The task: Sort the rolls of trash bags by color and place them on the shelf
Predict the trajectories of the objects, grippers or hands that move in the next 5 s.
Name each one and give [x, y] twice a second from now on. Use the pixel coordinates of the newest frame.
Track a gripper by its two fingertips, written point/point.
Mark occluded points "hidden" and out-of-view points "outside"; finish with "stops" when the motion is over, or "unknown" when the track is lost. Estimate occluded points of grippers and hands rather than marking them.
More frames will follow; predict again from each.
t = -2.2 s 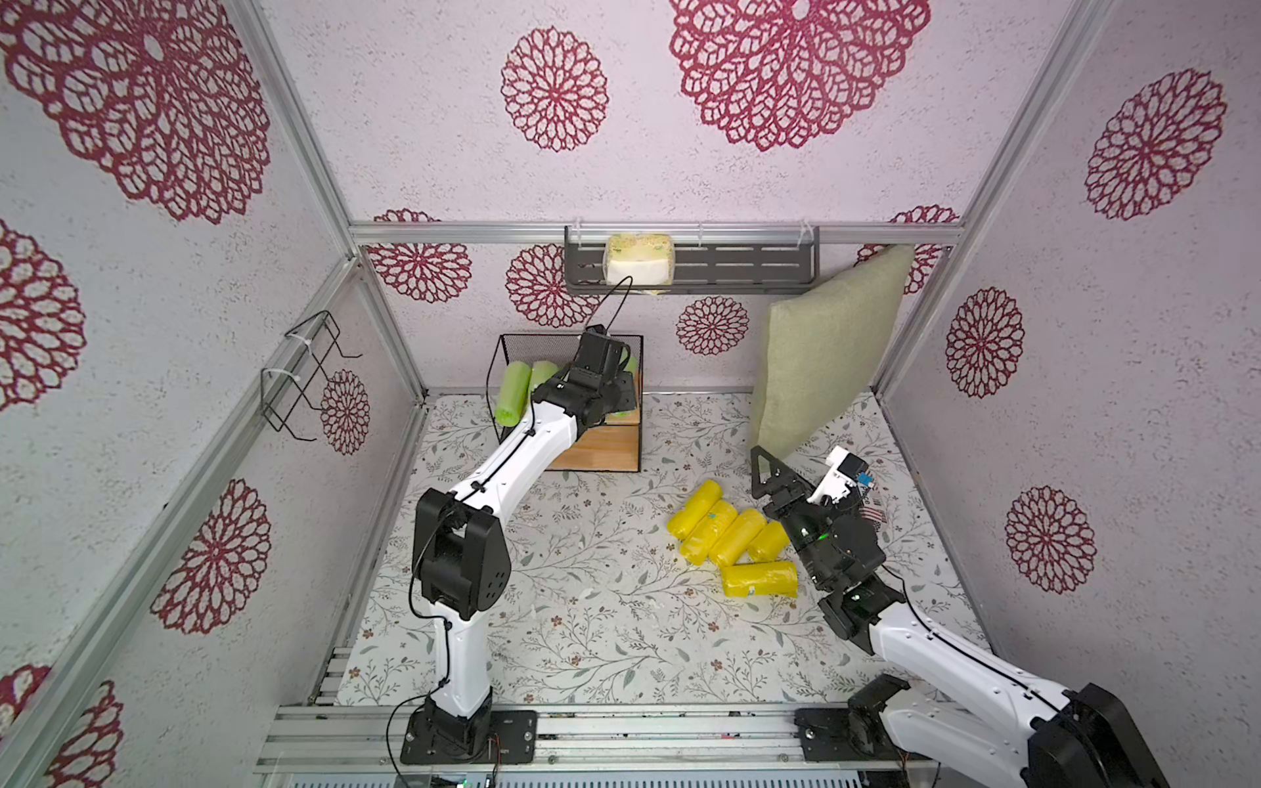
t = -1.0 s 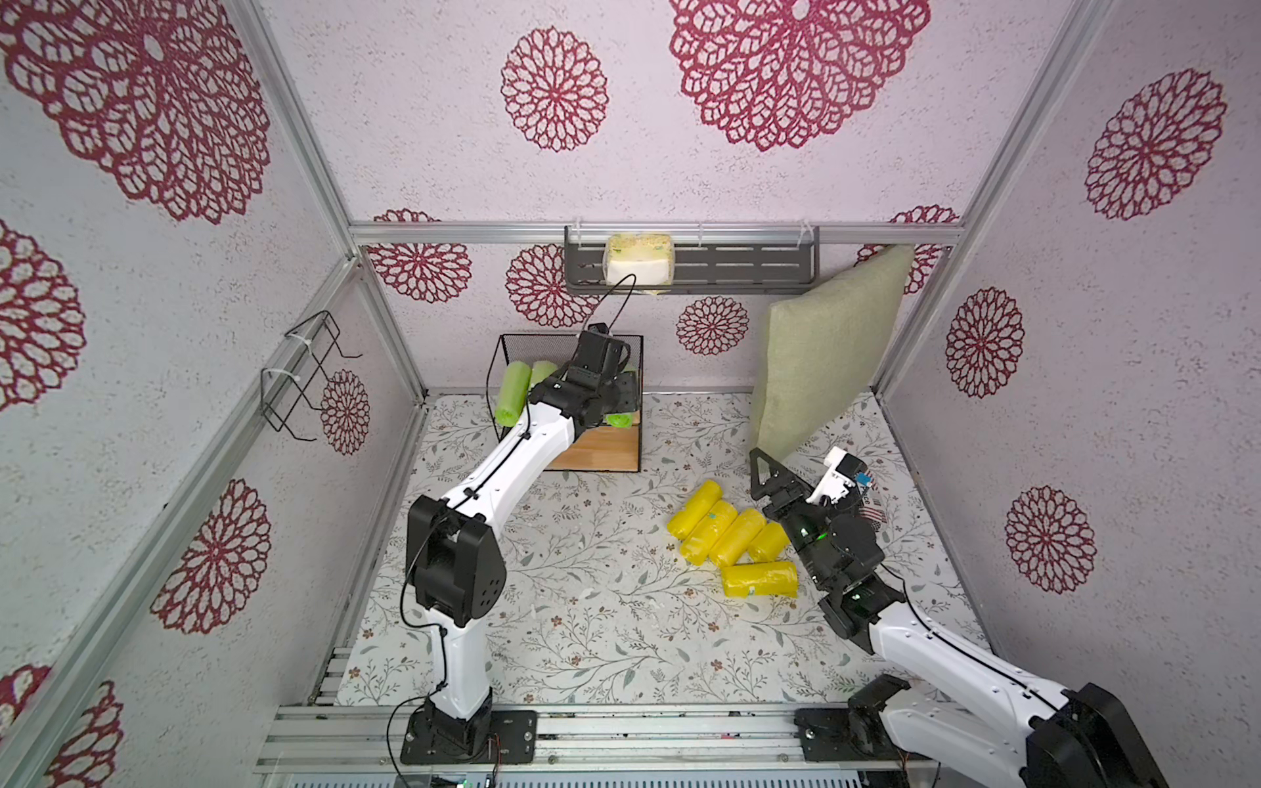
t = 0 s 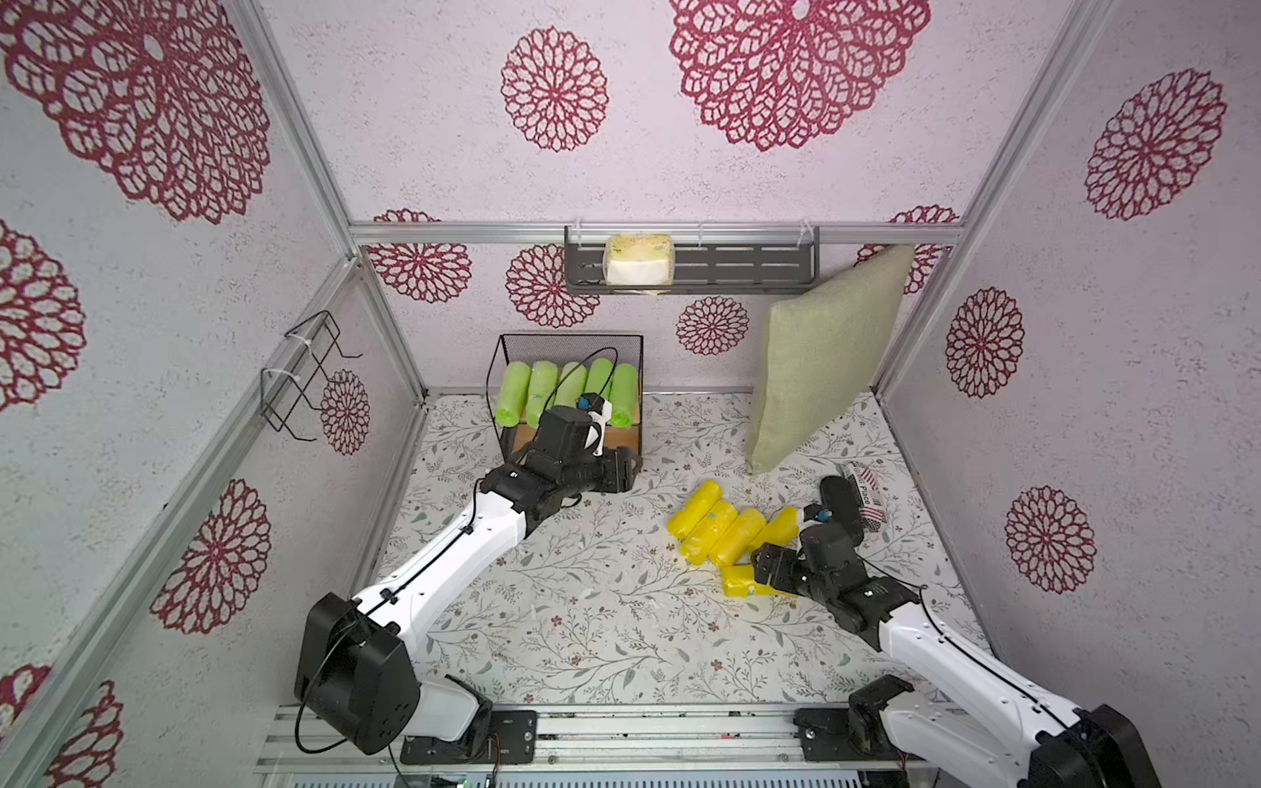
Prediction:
yellow trash bag roll: [757, 579] [731, 583] [705, 595] [701, 595] [697, 595] [690, 593] [673, 527] [670, 488] [669, 478] [663, 478] [614, 482]
robot's left gripper: [614, 462]/[643, 463] [623, 470]/[652, 472] [622, 488]/[651, 490] [648, 545]/[673, 551] [643, 547]/[670, 552] [624, 537]/[651, 539] [628, 515]/[657, 512] [649, 497]/[665, 493] [655, 496]/[668, 493] [657, 492]/[663, 491] [602, 503]/[615, 501]
robot's right gripper: [752, 556]/[794, 568] [722, 567]/[761, 569] [708, 569]/[748, 566] [707, 584]/[738, 597] [700, 570]/[721, 586] [694, 568]/[705, 577] [680, 492]/[685, 501] [681, 468]/[683, 476] [687, 459]/[688, 466] [687, 455]/[687, 466] [718, 464]/[733, 480]

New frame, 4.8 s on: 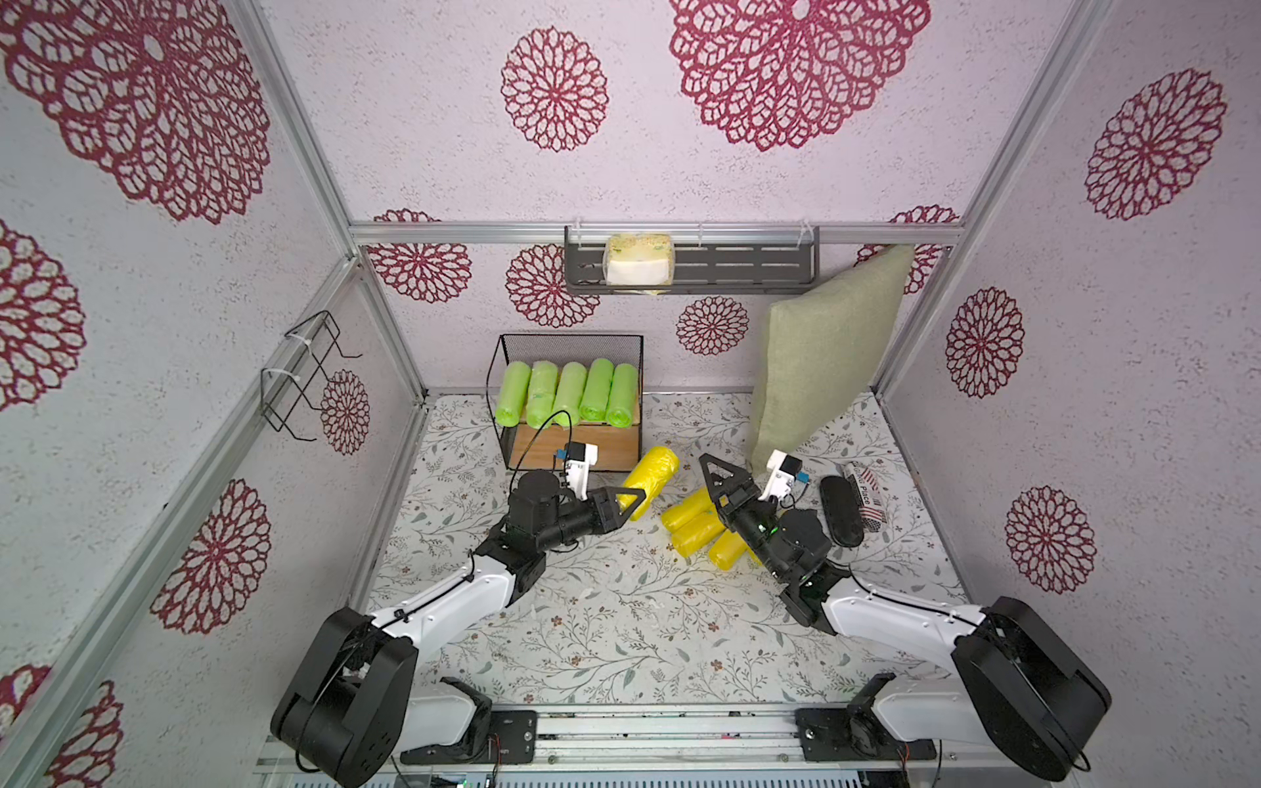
yellow trash bag roll: [646, 481] [565, 485] [546, 451] [530, 443] stops
robot's left gripper: [634, 497]/[643, 495] [554, 500]/[570, 499] [536, 475]/[553, 475] [526, 468]/[543, 467] [523, 466]/[542, 464] [516, 463]/[541, 459] [514, 472]/[542, 466] [529, 487]/[548, 482] [524, 496]/[534, 492] [515, 482]/[525, 477] [513, 472]/[524, 465]
robot's right gripper: [702, 456]/[709, 475] [725, 474]/[747, 488] [723, 482]/[747, 495] [721, 484]/[743, 497] [714, 487]/[736, 500] [717, 486]/[738, 499] [717, 488]/[738, 500] [717, 488]/[737, 501] stops

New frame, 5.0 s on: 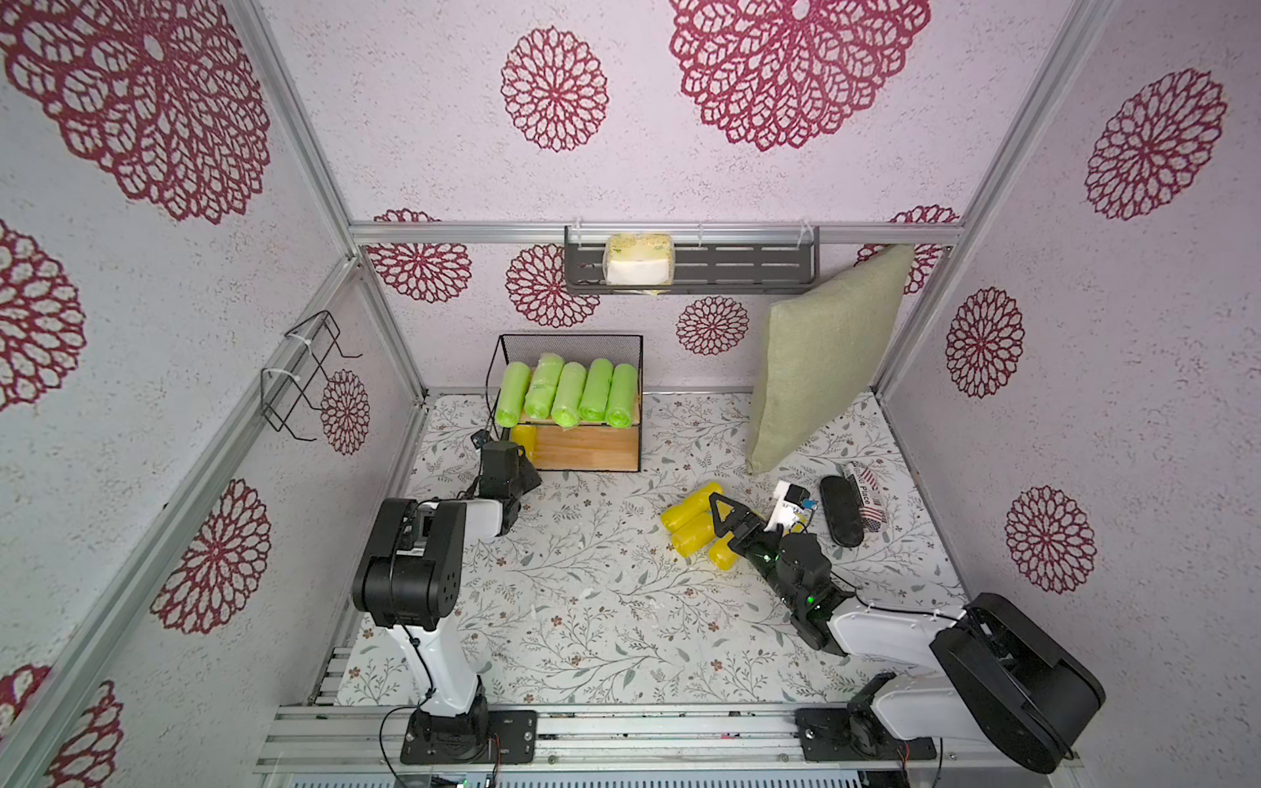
yellow trash bag roll: [776, 536] [776, 536] [776, 536] [776, 536] [776, 536] [778, 536] [787, 525] [750, 489] [703, 464] [680, 453] [661, 446]
robot's left gripper: [513, 472]/[524, 465] [515, 485]/[528, 475] [510, 466]/[516, 459] [509, 479]/[518, 467] [534, 474]/[552, 461] [559, 483]/[580, 472] [581, 477]/[604, 468] [602, 461]/[627, 452] [641, 466]/[661, 457] [656, 470]/[675, 461] [660, 459]/[668, 456]
robot's right gripper: [712, 496]/[733, 510] [710, 498]/[731, 512] [711, 508]/[737, 520] [743, 519]/[775, 534] [774, 512]/[809, 533] [771, 513]/[799, 533] [784, 515]/[799, 528] [754, 465]/[767, 474] [695, 433]/[704, 442] [684, 427]/[689, 436] [679, 418]/[683, 426]

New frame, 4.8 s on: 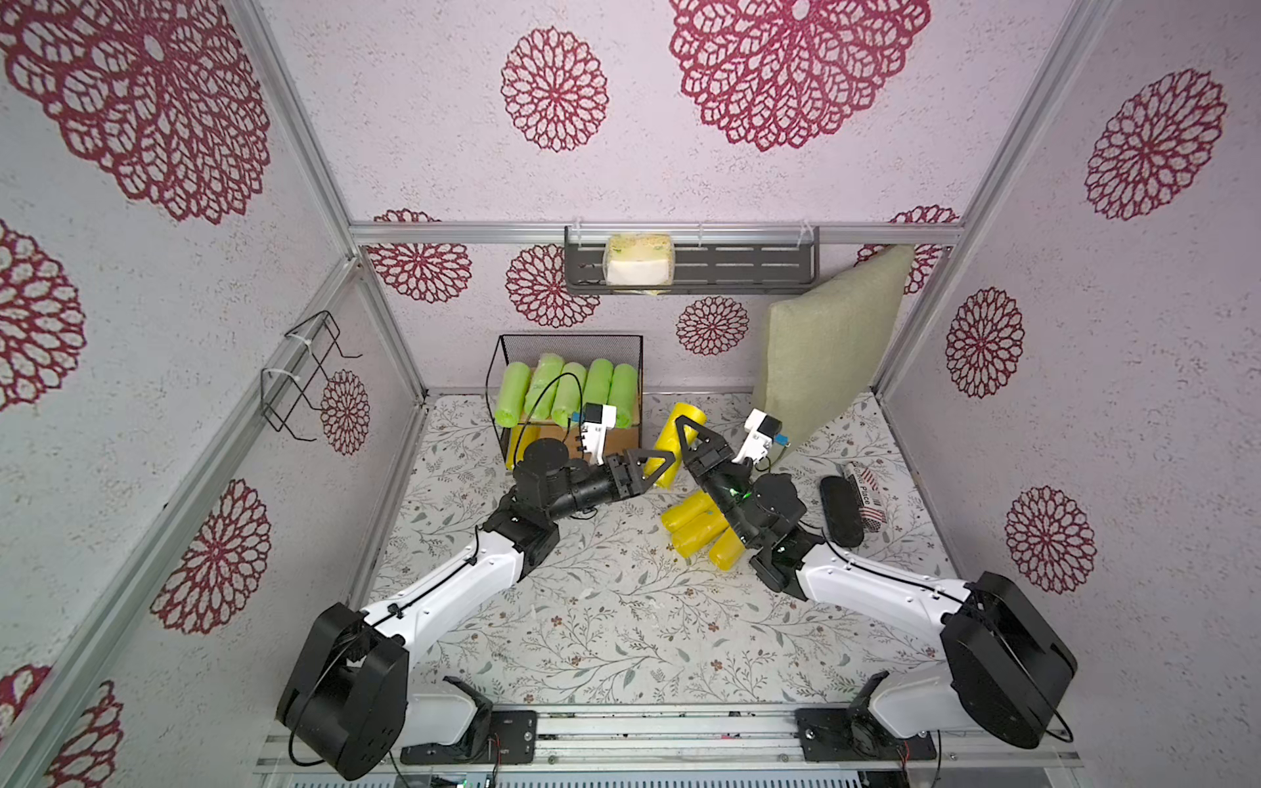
yellow trash bag roll: [674, 445] [642, 447] [575, 479] [565, 465] [556, 451] [548, 438] stops
robot's left gripper: [662, 464]/[674, 459] [633, 461]/[642, 459] [564, 494]/[580, 492] [547, 481]/[562, 482] [544, 465]/[560, 466] [536, 462]/[554, 463] [532, 458]/[558, 459] [530, 465]/[562, 461] [543, 502]/[552, 499] [543, 477]/[548, 475] [535, 465]/[544, 460]
robot's right gripper: [678, 419]/[683, 427] [689, 419]/[701, 436] [724, 438]/[752, 451] [720, 446]/[748, 458] [717, 450]/[745, 462] [712, 453]/[739, 466] [710, 455]/[737, 468] [707, 458]/[732, 471] stops

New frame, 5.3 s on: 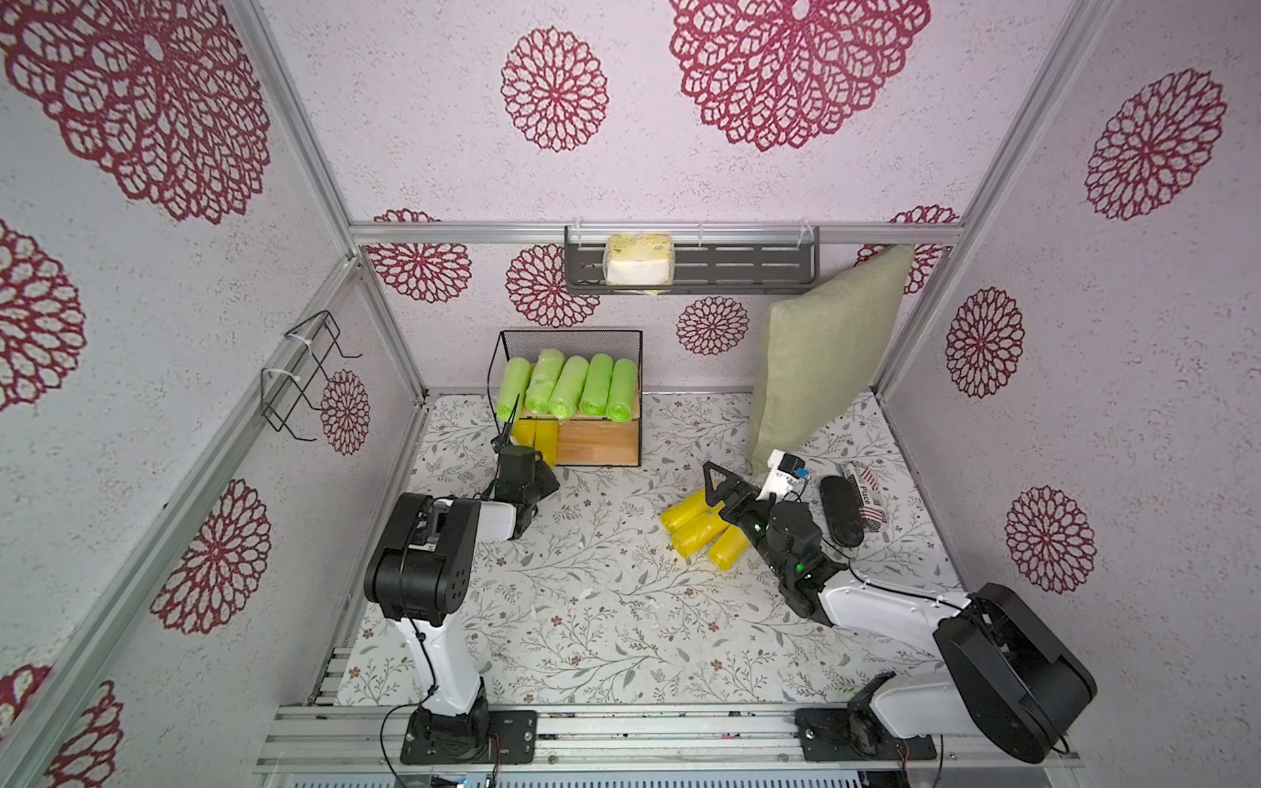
yellow trash bag roll: [737, 538] [737, 538] [737, 538] [737, 538] [737, 538] [735, 539] [744, 512] [725, 461] [713, 449] [707, 449] [668, 459]
robot's left gripper: [535, 477]/[547, 469] [539, 462]/[545, 457] [533, 476]/[545, 465] [568, 474]/[587, 465] [580, 478]/[600, 470] [583, 480]/[603, 472] [601, 472]/[622, 465] [663, 457]/[682, 456] [678, 458]/[696, 456] [693, 458]/[703, 456] [648, 466]/[658, 465]
robot's right gripper: [706, 464]/[731, 478] [709, 481]/[734, 496] [725, 488]/[753, 506] [739, 507]/[771, 527] [741, 515]/[764, 531] [735, 517]/[758, 534] [764, 505]/[774, 516] [736, 439]/[741, 449] [723, 424]/[726, 433] [719, 424]/[721, 434] [730, 427]/[741, 445]

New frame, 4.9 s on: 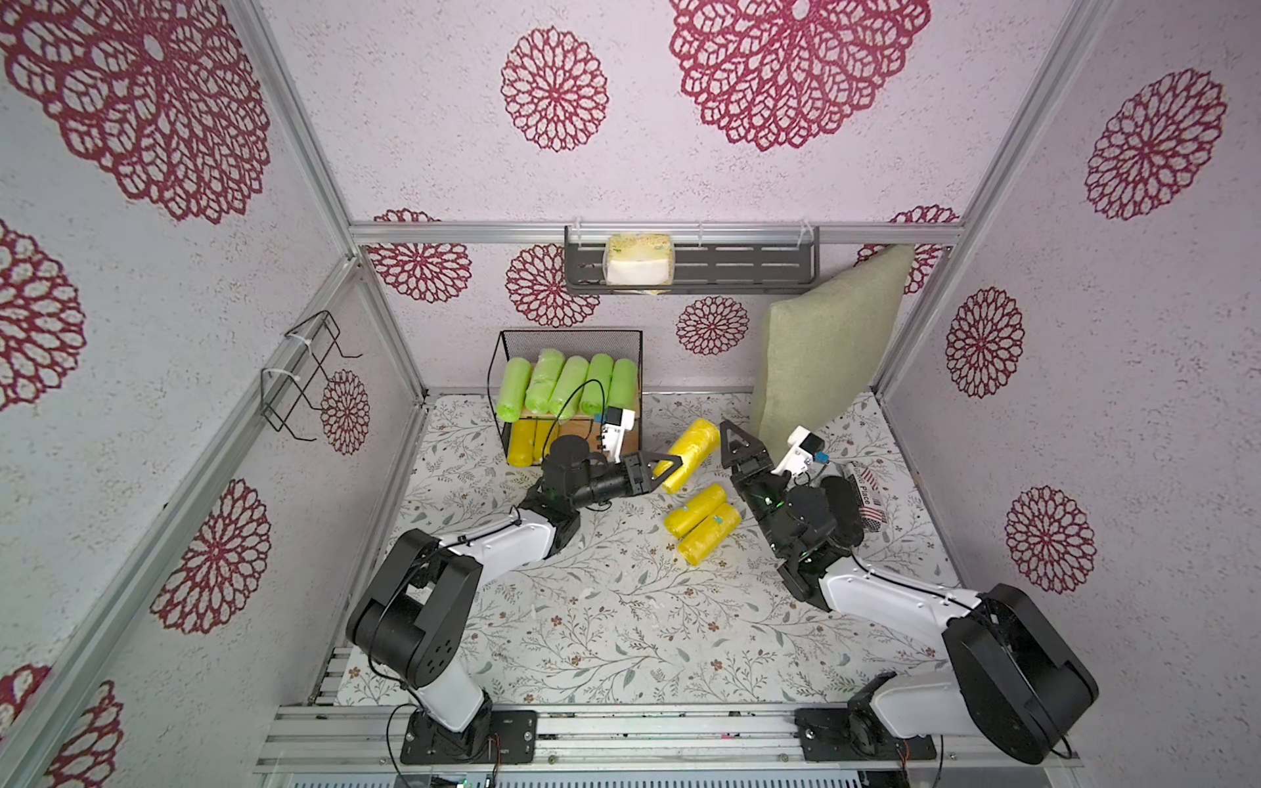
yellow trash bag roll: [686, 455] [597, 477] [571, 451] [570, 443] stops
robot's left gripper: [671, 462]/[679, 460] [586, 485]/[603, 485] [564, 471]/[581, 474] [563, 462]/[579, 466] [559, 456]/[580, 462] [555, 458]/[581, 466] [551, 467]/[580, 469] [557, 500]/[565, 499] [557, 475]/[566, 473] stops
robot's right gripper: [724, 423]/[732, 441] [741, 442]/[759, 460] [735, 447]/[755, 466] [725, 455]/[745, 473] [722, 456]/[742, 474] [722, 457]/[742, 475] stops

